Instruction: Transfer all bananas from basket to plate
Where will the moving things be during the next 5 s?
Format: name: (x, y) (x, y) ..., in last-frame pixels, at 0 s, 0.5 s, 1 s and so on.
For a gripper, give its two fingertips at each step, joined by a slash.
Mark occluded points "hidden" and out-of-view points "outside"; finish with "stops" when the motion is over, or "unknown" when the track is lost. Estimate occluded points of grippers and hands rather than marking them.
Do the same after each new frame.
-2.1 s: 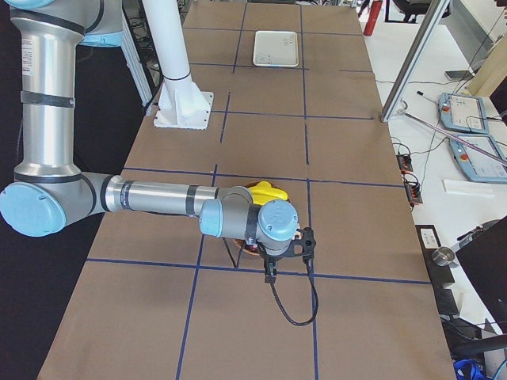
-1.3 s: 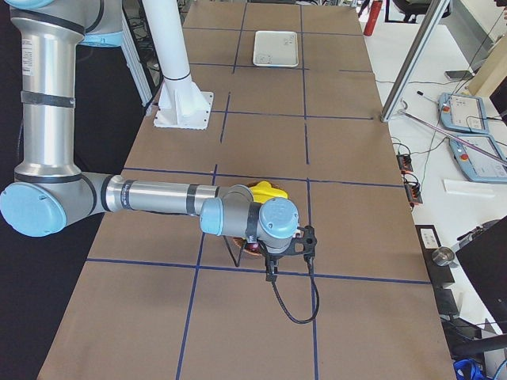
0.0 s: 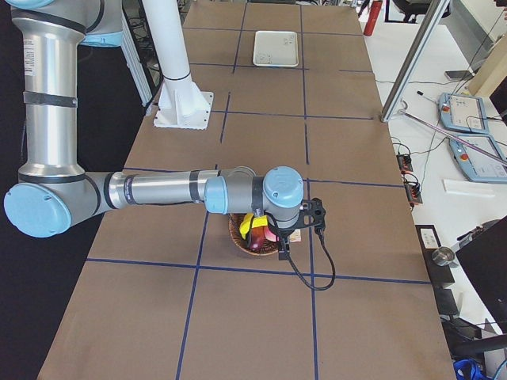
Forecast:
robot's right gripper: (280, 223)/(283, 252) (277, 212)/(278, 240) (260, 212)/(262, 238) (250, 208)/(254, 232) (247, 210)/(251, 232) (250, 213)/(254, 233) (252, 213)/(255, 232) (252, 217)/(255, 230) (252, 219)/(254, 228) (255, 214)/(256, 223) (262, 220)/(264, 230)

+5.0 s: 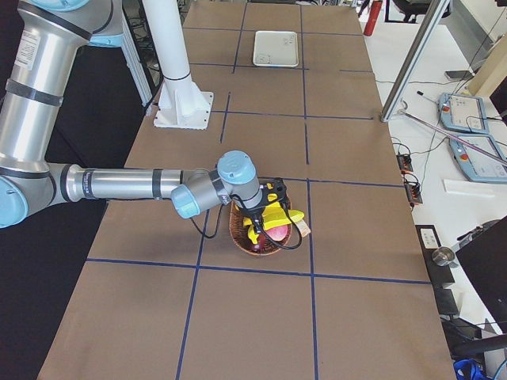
yellow banana: (276, 221) (286, 176) (297, 131) (303, 93) (291, 81) (282, 72) (281, 69) (280, 67) (281, 66) (282, 64) (281, 53)
robot's left gripper: outside outside outside/(301, 3) (307, 32)/(308, 33) (302, 45)/(307, 39) (287, 60)/(290, 53) (282, 66)/(284, 59) (278, 72)/(279, 66) (279, 73)/(280, 71) (288, 69)/(288, 67) (301, 55)/(303, 55)
robot's right gripper: (262, 220)/(264, 230) (284, 183)/(287, 193) (297, 126)/(298, 135) (291, 87)/(291, 96) (278, 73)/(278, 81) (268, 68)/(268, 76) (264, 65)/(265, 73) (263, 65)/(264, 73) (262, 62)/(263, 73) (261, 54)/(262, 75) (268, 65)/(266, 85)

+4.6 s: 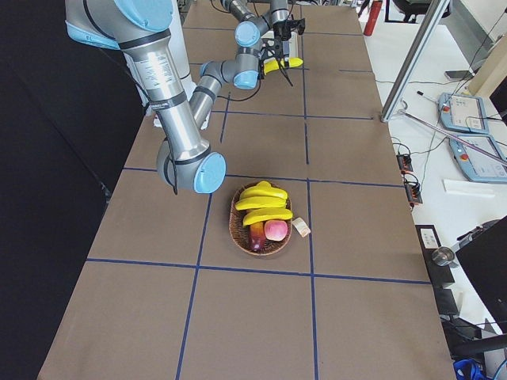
yellow banana: (282, 64) (280, 51) (279, 38) (277, 33) (275, 37) stops
robot's left gripper: (291, 68)/(292, 66) (299, 51)/(301, 52) (286, 37)/(287, 39) (280, 32)/(282, 35) (280, 31)/(282, 37) (282, 28)/(285, 35) (286, 29)/(289, 36) (290, 34)/(295, 40) stops
robot's right gripper: (262, 55)/(262, 76) (269, 69)/(268, 89) (275, 85)/(272, 104) (277, 95)/(273, 114) (277, 99)/(272, 118) (270, 125)/(268, 144) (261, 158)/(263, 176) (255, 179)/(257, 199) (253, 192)/(255, 211) (252, 195)/(254, 210) (252, 198)/(253, 208)

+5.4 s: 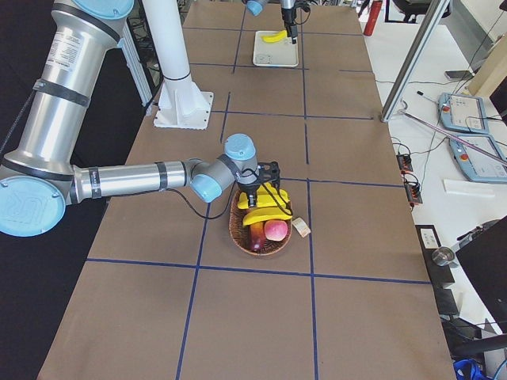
yellow banana: (262, 202) (271, 179) (277, 151) (278, 113) (278, 79) (276, 77) (274, 74) (274, 72) (278, 70) (289, 58) (280, 46)
robot's left gripper: (289, 37)/(294, 43) (289, 37)/(294, 43) (291, 41)/(296, 46) (291, 52)/(296, 50) (284, 64)/(287, 60) (279, 74)/(280, 70) (276, 79)/(277, 75) (276, 80)/(277, 79) (283, 77)/(283, 77) (296, 62)/(298, 63) (287, 49)/(289, 51)
robot's right gripper: (254, 196)/(255, 205) (256, 183)/(257, 192) (269, 147)/(270, 157) (279, 96)/(279, 105) (265, 75)/(265, 82) (260, 71)/(260, 79) (259, 70)/(260, 78) (260, 68)/(260, 77) (259, 60)/(260, 80) (260, 64)/(260, 85) (262, 72)/(261, 92)

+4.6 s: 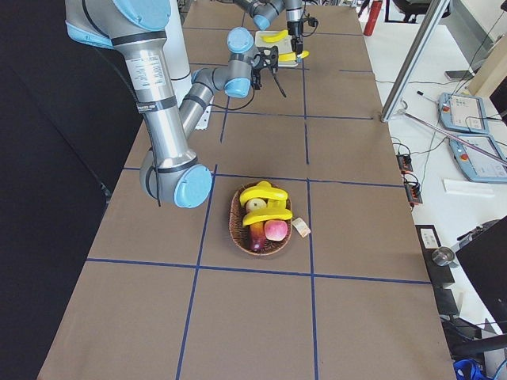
yellow banana: (291, 56) (278, 44) stops
yellow banana: (264, 193) (264, 193) (264, 193) (264, 193) (264, 193) (264, 193) (267, 189) (270, 183) (274, 177) (274, 153) (271, 119)
robot's left gripper: (296, 59)/(298, 60) (285, 47)/(287, 49) (281, 41)/(283, 44) (281, 35)/(286, 42) (284, 31)/(288, 37) (285, 30)/(289, 36) (284, 30)/(289, 36) (284, 30)/(289, 36) (283, 29)/(287, 35) (284, 31)/(287, 36) (287, 46)/(290, 48)
robot's right gripper: (260, 66)/(260, 87) (262, 72)/(262, 93) (264, 75)/(262, 95) (269, 98)/(267, 118) (258, 142)/(258, 161) (253, 172)/(251, 191) (253, 184)/(252, 201) (255, 190)/(254, 201) (263, 182)/(262, 191) (273, 138)/(273, 147) (267, 86)/(267, 95)

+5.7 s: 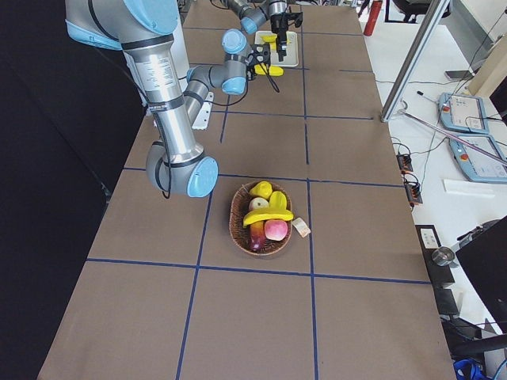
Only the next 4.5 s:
yellow banana: (267, 70) (266, 70) (265, 69) (268, 67) (276, 63) (284, 59) (280, 55) (276, 51) stops
robot's left gripper: (282, 61)/(285, 56) (270, 69)/(271, 63) (264, 73)/(265, 69) (265, 74)/(265, 72) (274, 70)/(275, 68) (288, 61)/(290, 62) (283, 50)/(285, 52) (278, 44)/(280, 48) (278, 39)/(282, 47) (283, 39)/(287, 45)
robot's right gripper: (254, 66)/(255, 74) (254, 64)/(254, 73) (253, 64)/(254, 72) (252, 61)/(252, 75) (250, 55)/(251, 75) (250, 64)/(249, 84) (261, 90)/(259, 108) (268, 120)/(268, 137) (269, 147)/(272, 164) (262, 173)/(266, 191)

